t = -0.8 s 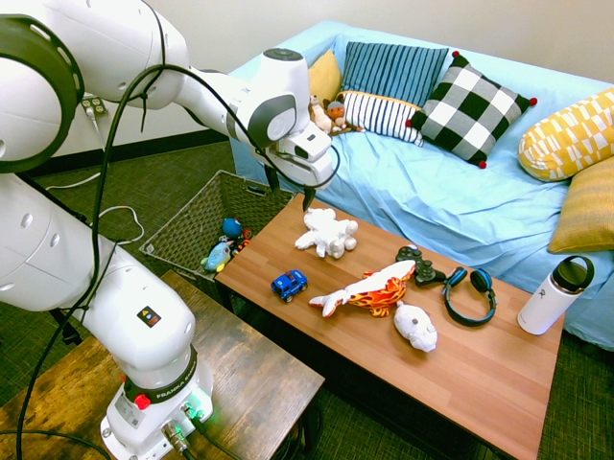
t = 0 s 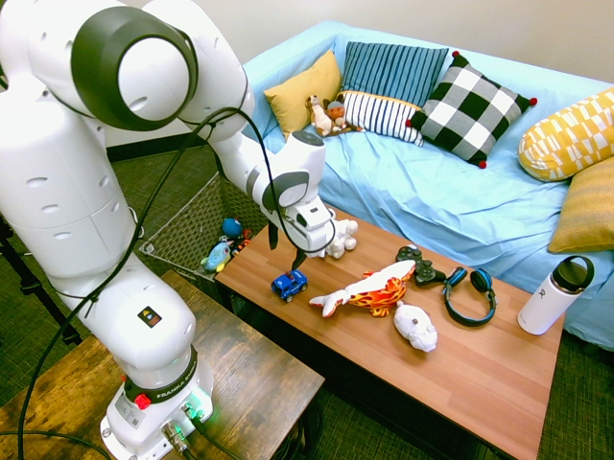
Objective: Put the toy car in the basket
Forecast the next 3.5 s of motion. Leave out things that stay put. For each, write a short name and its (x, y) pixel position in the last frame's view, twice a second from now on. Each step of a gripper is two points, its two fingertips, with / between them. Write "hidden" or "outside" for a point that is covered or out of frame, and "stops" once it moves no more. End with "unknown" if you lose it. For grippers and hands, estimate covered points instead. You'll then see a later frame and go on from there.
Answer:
blue toy car: (289, 286) (289, 286) (289, 286) (291, 286) (285, 273) (250, 225) (219, 182) (213, 174)
gripper: (296, 262)/(277, 243) (296, 286)/(278, 267) (298, 291)/(280, 273) (298, 289)/(287, 278) (293, 285)/(281, 274) (241, 199)/(228, 193) (222, 185)/(209, 182) (220, 178)/(206, 175)

